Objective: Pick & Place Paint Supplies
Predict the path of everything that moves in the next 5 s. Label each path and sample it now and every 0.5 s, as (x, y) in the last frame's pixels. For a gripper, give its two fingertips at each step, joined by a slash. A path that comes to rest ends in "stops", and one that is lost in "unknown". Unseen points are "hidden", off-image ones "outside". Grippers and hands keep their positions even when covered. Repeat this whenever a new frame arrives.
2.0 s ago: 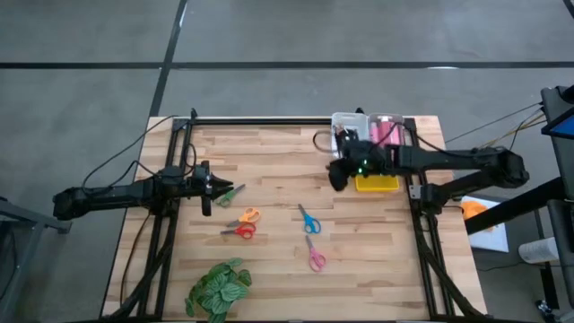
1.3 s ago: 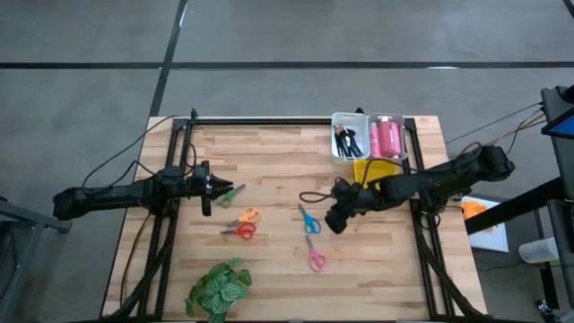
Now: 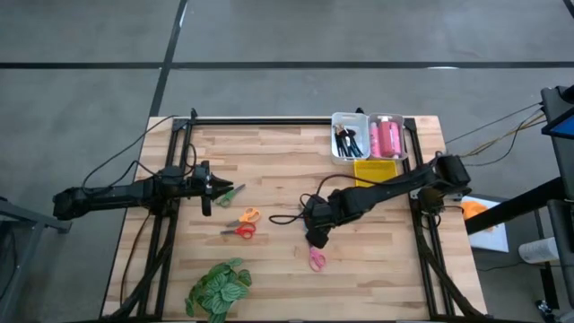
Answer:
blue scissors: hidden hidden hidden (310, 221) (310, 218) (315, 206) (340, 189) (369, 183) (373, 181) stops
robot's right gripper: (318, 225)/(321, 220) (315, 225)/(318, 220) (315, 225)/(318, 220) (317, 223)/(317, 222) (315, 222)/(315, 221) (314, 207)/(314, 207) (346, 184)/(346, 183) (379, 174)/(379, 173) (386, 169)/(386, 169) (384, 172)/(384, 172) (383, 176)/(383, 171)

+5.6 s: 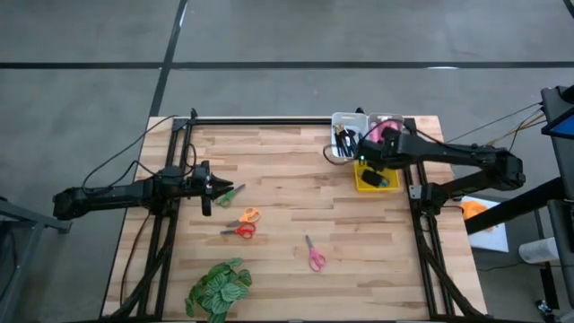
robot's right gripper: (374, 158)/(376, 153) (354, 173)/(358, 170) (343, 218)/(347, 216) (324, 248)/(329, 245) (322, 261)/(327, 258) (325, 261)/(330, 258) (324, 261)/(329, 258) (326, 261)/(330, 260) (328, 260)/(328, 260) (330, 256)/(330, 256) (342, 232)/(342, 232)

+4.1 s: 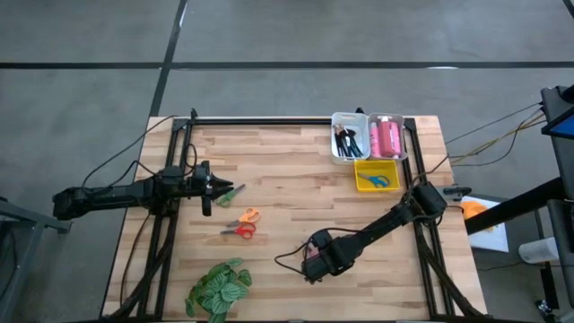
pink scissors: (316, 256) (321, 249) hidden hidden hidden (375, 177) stops
robot's right gripper: (328, 260)/(328, 260) (332, 252)/(333, 252) (350, 221)/(350, 221) (374, 189)/(374, 189) (385, 174)/(385, 174) (386, 169)/(386, 169) (383, 170)/(383, 170) (386, 167)/(386, 167) (385, 170)/(385, 170) stops

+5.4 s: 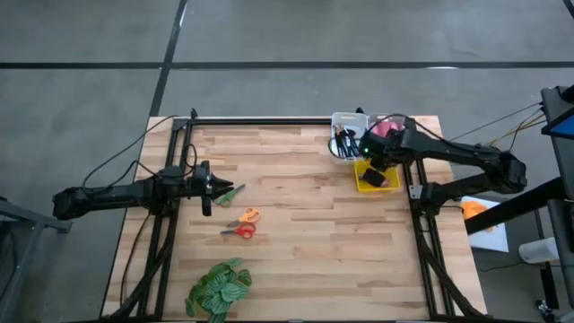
orange scissors: (247, 217) (247, 217) (247, 217) (247, 217) (247, 217) (247, 217) (246, 217) (245, 216) (248, 216) (260, 213) (261, 212)
robot's right gripper: (376, 162)/(378, 159) (332, 157)/(333, 154) (297, 177)/(296, 173) (268, 206)/(267, 203) (254, 221)/(252, 218) (255, 225)/(254, 222) (252, 218)/(250, 215) (255, 216)/(253, 212) (261, 217)/(260, 214) (275, 214)/(274, 211) (277, 214)/(276, 211)

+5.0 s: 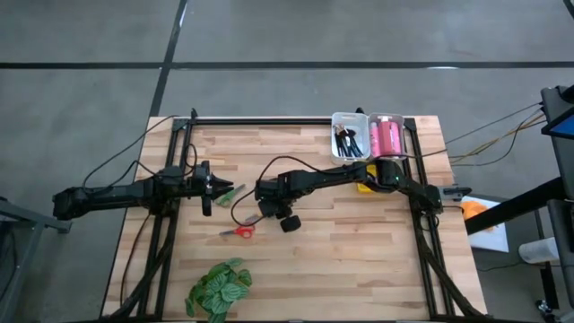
orange scissors: (261, 212) (267, 210) hidden hidden hidden hidden hidden hidden hidden hidden (375, 180)
robot's right gripper: (277, 214)/(276, 211) (277, 215)/(277, 214) (279, 214)/(279, 214) (291, 203)/(291, 203) (316, 185)/(315, 184) (353, 176)/(353, 176) (386, 183)/(386, 183) (385, 184)/(385, 184) (384, 188)/(384, 188) stops

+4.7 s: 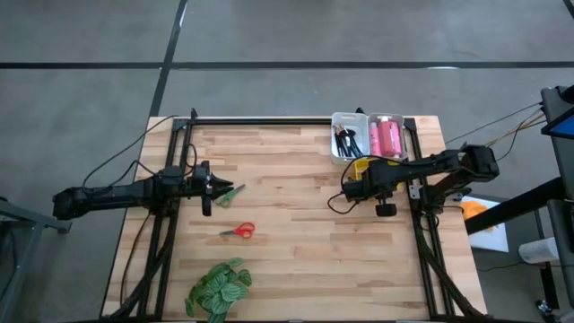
robot's left gripper: (233, 184)/(234, 189) (233, 184)/(234, 189) (233, 184)/(234, 189) (233, 184)/(234, 189) (233, 184)/(234, 189) (233, 184)/(234, 189) (233, 184)/(234, 189) (233, 191)/(233, 193) (212, 187)/(215, 189) (211, 192)/(215, 194) (215, 193)/(219, 195)
robot's right gripper: (383, 189)/(383, 188) (383, 190)/(383, 184) (384, 187)/(384, 181) (337, 174)/(338, 168) (326, 174)/(326, 168) stops

